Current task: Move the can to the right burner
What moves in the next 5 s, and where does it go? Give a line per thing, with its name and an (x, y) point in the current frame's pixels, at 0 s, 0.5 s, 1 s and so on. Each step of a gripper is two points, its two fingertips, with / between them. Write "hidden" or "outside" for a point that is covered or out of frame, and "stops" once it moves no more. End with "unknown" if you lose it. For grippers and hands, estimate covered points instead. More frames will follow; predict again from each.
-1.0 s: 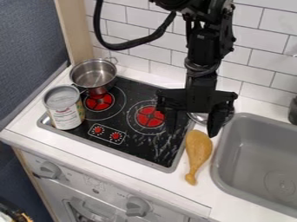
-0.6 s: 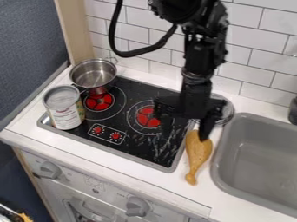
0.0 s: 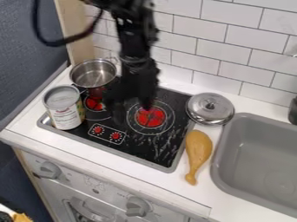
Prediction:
tin can with label: (65, 108) (65, 108) (65, 108) (65, 108) (65, 108) (82, 108) (109, 106) (134, 101) (151, 106) (159, 109) (168, 113)
black robot gripper: (119, 124)/(147, 109) (76, 112)/(93, 94) (37, 114)/(50, 93) (30, 121)/(39, 98) (24, 127)/(29, 104) (57, 127)/(64, 103) (88, 119)/(97, 97) (112, 116)/(123, 94) (128, 119)/(141, 97) (133, 113)/(145, 92) (137, 107)/(150, 88)

